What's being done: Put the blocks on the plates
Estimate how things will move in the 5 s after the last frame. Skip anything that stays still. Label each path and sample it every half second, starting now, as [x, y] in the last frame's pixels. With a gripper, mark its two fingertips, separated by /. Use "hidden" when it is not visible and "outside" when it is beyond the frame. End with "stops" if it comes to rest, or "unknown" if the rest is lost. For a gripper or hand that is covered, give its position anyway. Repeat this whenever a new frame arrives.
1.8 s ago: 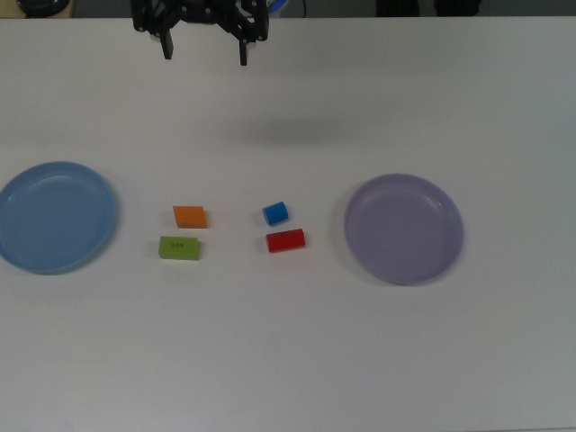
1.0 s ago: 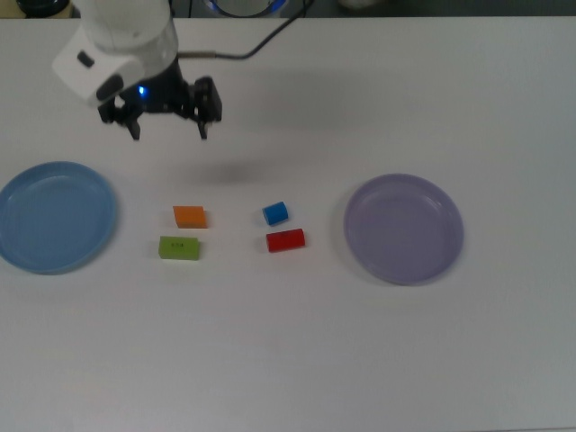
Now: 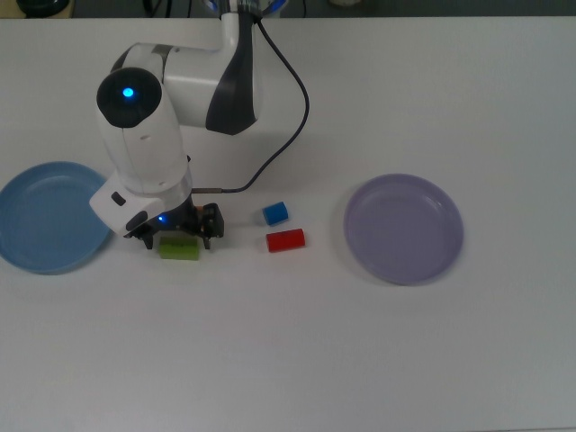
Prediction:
green rectangular block: [179, 248] [161, 244] [107, 229] [49, 221] [52, 240] [55, 250] stops
orange block: [190, 217] [190, 217] [190, 217] [190, 217] [190, 217] [190, 217] [190, 217] [189, 217] [184, 222] [122, 217] [63, 210]
gripper: [153, 246]/[206, 246] [165, 256]/[203, 257] [81, 229]/[121, 235] [32, 228]/[70, 233] [31, 236]/[71, 242] [31, 238]/[89, 244] [118, 213]/[174, 218] [168, 209]/[212, 210] [174, 219]/[203, 219] [114, 215]/[146, 219] [51, 204]/[81, 210]

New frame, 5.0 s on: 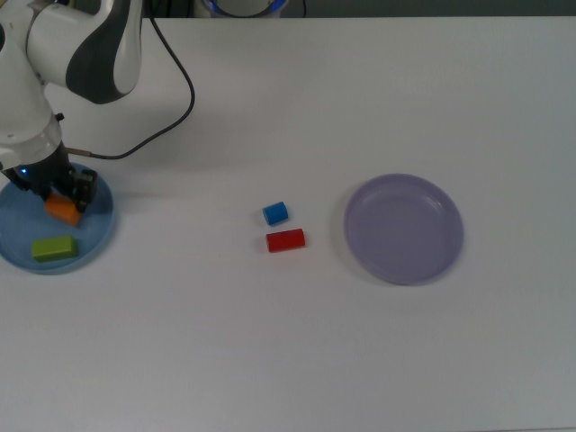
red cylinder block: [285, 240] [285, 240] [285, 240] [285, 240] [285, 240] [287, 240] [289, 243] [355, 229] [389, 243] [392, 252] [391, 255]
gripper: [53, 202]/[82, 208] [45, 213]/[78, 219] [41, 214]/[96, 223] [177, 232]/[234, 232] [260, 234]/[312, 227] [266, 237]/[311, 231] [271, 240]/[307, 235] [326, 227]/[363, 222] [376, 239]/[412, 234] [370, 249]/[405, 244] [369, 248]/[421, 241]

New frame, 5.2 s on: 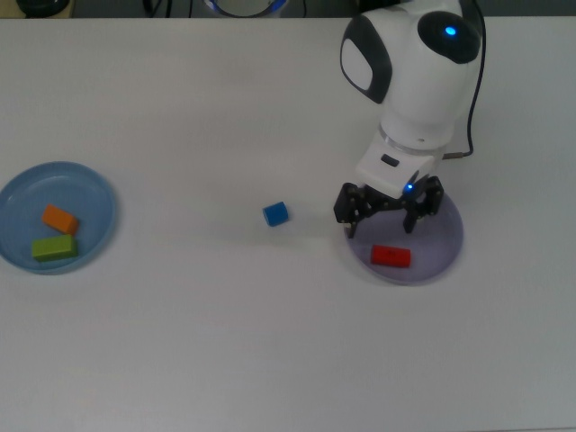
blue cylinder block: [275, 213] [275, 213] [275, 213] [275, 214] [291, 206] [366, 201] [396, 225] [390, 228] [380, 236] stops
gripper: [356, 236]/[409, 231] [278, 222]/[330, 214] [249, 219]/[295, 206] [260, 217]/[285, 209] [274, 212]/[295, 205] [360, 200]/[381, 195] [388, 227]/[409, 225] [380, 226]/[421, 222] [369, 226]/[419, 220] [326, 196]/[380, 200] [255, 106]/[313, 118]

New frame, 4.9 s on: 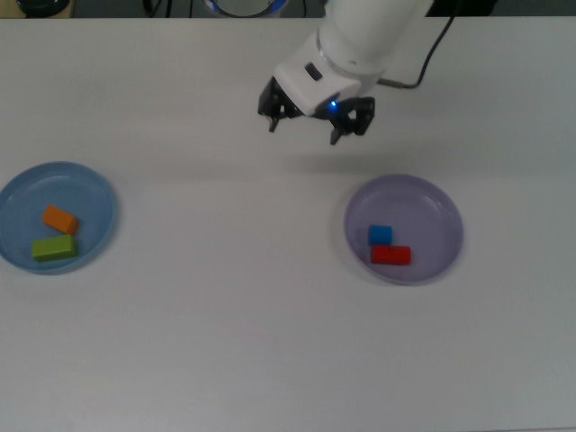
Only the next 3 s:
gripper: [273, 126]/[330, 138] [214, 47]/[279, 57] [180, 45]/[247, 57] [171, 44]/[238, 53] [172, 46]/[240, 56] [172, 47]/[240, 56] [172, 44]/[240, 51]

